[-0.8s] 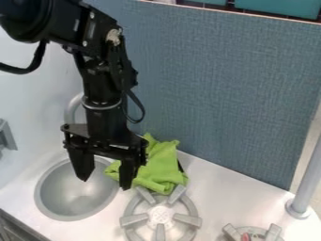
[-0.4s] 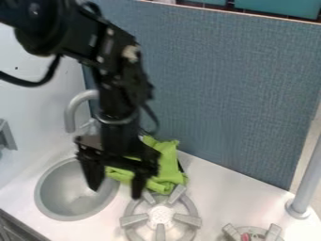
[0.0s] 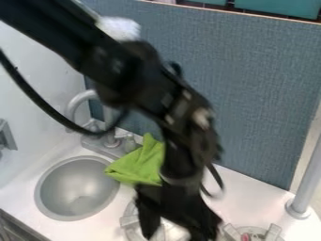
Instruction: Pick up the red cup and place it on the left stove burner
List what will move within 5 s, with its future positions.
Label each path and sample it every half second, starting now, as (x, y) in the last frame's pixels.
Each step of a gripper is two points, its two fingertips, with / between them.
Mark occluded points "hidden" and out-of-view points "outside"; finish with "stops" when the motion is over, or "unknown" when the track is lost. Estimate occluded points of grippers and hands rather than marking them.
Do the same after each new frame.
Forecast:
red cup: hidden hidden hidden hidden hidden hidden hidden (196, 202) (166, 184) (174, 190) (177, 196)
black robot gripper: (148, 239)/(193, 239) outside outside outside outside outside outside (175, 204)/(184, 206) (151, 191)/(160, 189) (160, 197)/(169, 195) (163, 201)/(173, 199)

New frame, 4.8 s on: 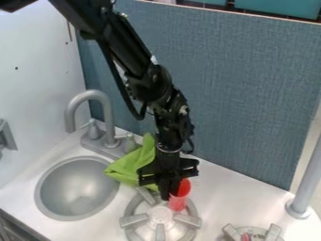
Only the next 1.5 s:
red cup: (179, 194) (174, 198) (170, 203) (165, 207)
black robot gripper: (166, 200)/(175, 198) (160, 204)/(170, 202) (155, 208)/(166, 206) (150, 212)/(161, 210)

